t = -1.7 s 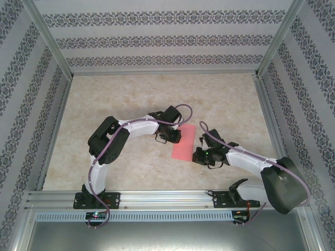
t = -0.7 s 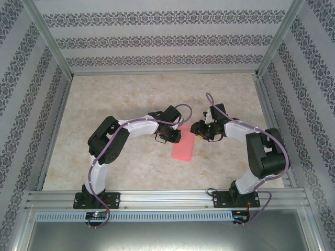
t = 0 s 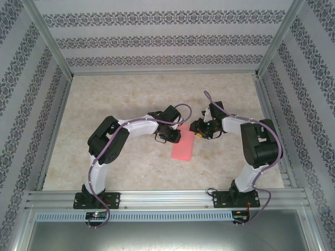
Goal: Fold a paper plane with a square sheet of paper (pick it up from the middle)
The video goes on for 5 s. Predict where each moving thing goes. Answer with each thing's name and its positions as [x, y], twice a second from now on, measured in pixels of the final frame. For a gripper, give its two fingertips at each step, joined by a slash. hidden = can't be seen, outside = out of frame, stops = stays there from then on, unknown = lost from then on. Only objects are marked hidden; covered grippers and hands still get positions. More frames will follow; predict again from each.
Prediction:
pink folded paper sheet: [184, 142] [182, 141] [181, 141] [179, 137] [178, 129] [179, 118] [178, 115] [180, 113] [182, 113] [181, 116] [180, 123]
robot's left gripper: [174, 140]/[176, 141] [174, 141]/[176, 142] [173, 140]/[178, 142] [164, 141]/[175, 144] [158, 131]/[170, 131] [162, 129]/[172, 127] [168, 126]/[175, 124] [170, 128]/[173, 127] [171, 131]/[173, 130] [169, 132]/[170, 132] [169, 136]/[171, 136]
robot's right gripper: [190, 131]/[195, 133] [187, 128]/[192, 131] [187, 130]/[189, 131] [187, 130]/[187, 130] [186, 117]/[186, 117] [186, 105]/[186, 105] [187, 102]/[187, 102] [189, 101]/[189, 101] [190, 100]/[190, 100] [191, 103]/[191, 103] [189, 113]/[189, 113]

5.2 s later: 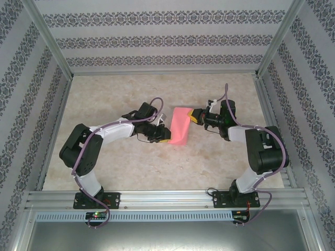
pink folded paper sheet: [181, 126] [185, 128] [188, 130] [190, 132] [190, 134] [189, 136] [188, 137] [188, 137] [189, 137] [185, 137] [177, 137]
robot's left gripper: [169, 140]/[172, 139] [172, 139]/[176, 138] [176, 139]/[181, 138] [178, 139]/[182, 138] [179, 141]/[183, 140] [179, 141]/[184, 140] [176, 145]/[181, 144] [176, 144]/[179, 144] [175, 148]/[178, 148] [174, 148]/[175, 148] [170, 147]/[171, 147]
robot's right gripper: [189, 114]/[189, 114] [193, 116]/[193, 116] [198, 119]/[198, 119] [198, 120]/[199, 122] [197, 124]/[198, 128] [196, 128]/[197, 130] [196, 130]/[197, 131] [196, 130]/[197, 131] [197, 129]/[197, 130] [193, 129]/[193, 129] [181, 129]/[181, 129]

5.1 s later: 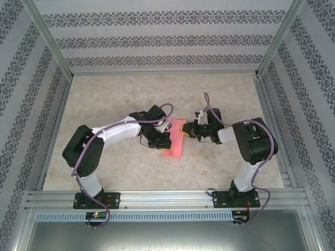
pink folded paper sheet: [175, 138] [176, 140] [182, 139] [188, 139] stops
robot's left gripper: [169, 149]/[170, 149] [172, 152]/[172, 152] [173, 150]/[174, 150] [176, 150]/[176, 150] [178, 148]/[179, 148] [183, 145]/[184, 145] [186, 145]/[187, 145] [189, 144]/[190, 144] stops
robot's right gripper: [180, 130]/[180, 130] [181, 131]/[183, 133] [190, 128]/[196, 131] [195, 129]/[199, 131] [195, 137]/[197, 138] stops

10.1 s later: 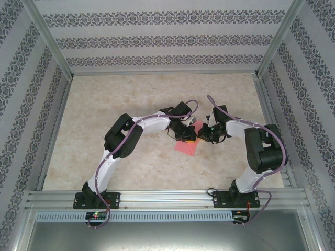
robot's right gripper: [198, 137]/[199, 138] [198, 137]/[198, 137] [198, 137]/[198, 137] [200, 136]/[200, 137] [202, 137]/[203, 137] [205, 138]/[206, 139] [200, 137]/[201, 138] stops

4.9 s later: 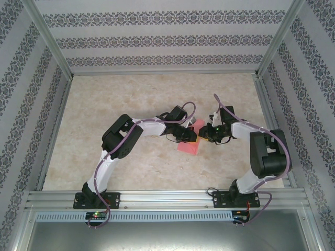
robot's left gripper: [197, 142]/[197, 142] [196, 142]/[196, 142] [194, 141]/[195, 141] [193, 142]/[194, 142] [194, 141]/[194, 141] [190, 130]/[191, 130] [188, 129]/[189, 129] [186, 131]/[188, 131] [185, 133]/[186, 133] stops
robot's right gripper: [198, 136]/[200, 137] [197, 136]/[199, 138] [195, 136]/[197, 138] [194, 137]/[196, 139] [195, 138]/[195, 138] [195, 139]/[195, 139] [195, 138]/[195, 138] stops

